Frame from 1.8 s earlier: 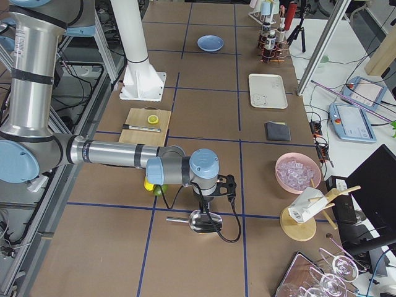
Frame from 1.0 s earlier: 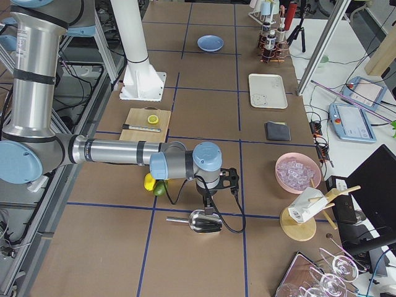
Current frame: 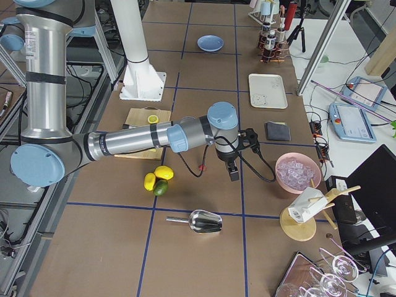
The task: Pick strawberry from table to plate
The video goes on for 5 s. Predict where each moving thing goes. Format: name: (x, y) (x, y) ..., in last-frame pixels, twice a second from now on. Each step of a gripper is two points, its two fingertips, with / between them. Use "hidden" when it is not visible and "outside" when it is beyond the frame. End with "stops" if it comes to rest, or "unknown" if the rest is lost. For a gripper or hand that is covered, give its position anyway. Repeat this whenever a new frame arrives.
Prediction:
blue plate: (210, 43) (210, 43) (210, 44) (210, 44) (210, 45) (210, 54) (210, 68) (210, 83) (209, 85) stops
robot's left gripper: outside/(231, 0) (234, 7)/(227, 11) (219, 25)/(216, 28) (212, 36)/(211, 38) (211, 40)/(211, 40) (217, 43)/(217, 43) (223, 59)/(222, 59) (212, 75)/(212, 75) (209, 78)/(209, 78) (216, 67)/(214, 71) (236, 29)/(230, 35)
robot's right gripper: (227, 159)/(234, 178) (229, 157)/(235, 176) (228, 158)/(235, 177) (228, 158)/(235, 177) (228, 158)/(235, 177) (227, 159)/(233, 178) (227, 159)/(233, 179) (227, 159)/(232, 179) (227, 159)/(232, 179) (228, 157)/(234, 176) (227, 146)/(234, 165)

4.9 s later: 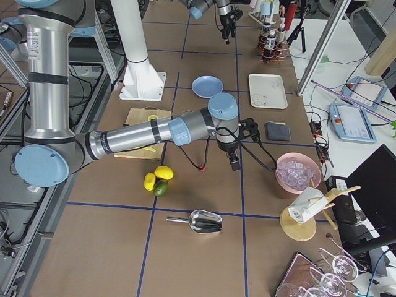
red strawberry: (202, 168) (202, 168) (202, 168) (202, 168) (202, 168) (202, 168) (202, 168) (205, 154) (213, 127) (218, 101) (213, 95)
robot's left gripper: (232, 38)/(226, 44) (240, 2)/(235, 9) outside stops
robot's right gripper: (228, 149)/(235, 167) (224, 137)/(231, 155) (218, 130)/(225, 147) (210, 142)/(215, 159) (208, 151)/(212, 167) (203, 156)/(207, 171) (202, 159)/(206, 173) (203, 163)/(205, 169) (213, 141)/(214, 146) (220, 98)/(221, 102) (215, 84)/(215, 88)

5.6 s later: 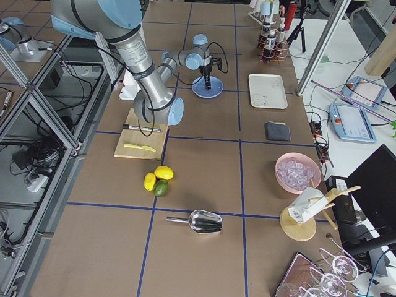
robot's right gripper: (209, 86)/(209, 89) (208, 88)/(208, 91) (209, 81)/(209, 88) (221, 83)/(223, 94) (235, 107)/(240, 119) (238, 148)/(248, 163) (220, 187)/(227, 207) (210, 200)/(214, 222) (208, 204)/(212, 226) stops

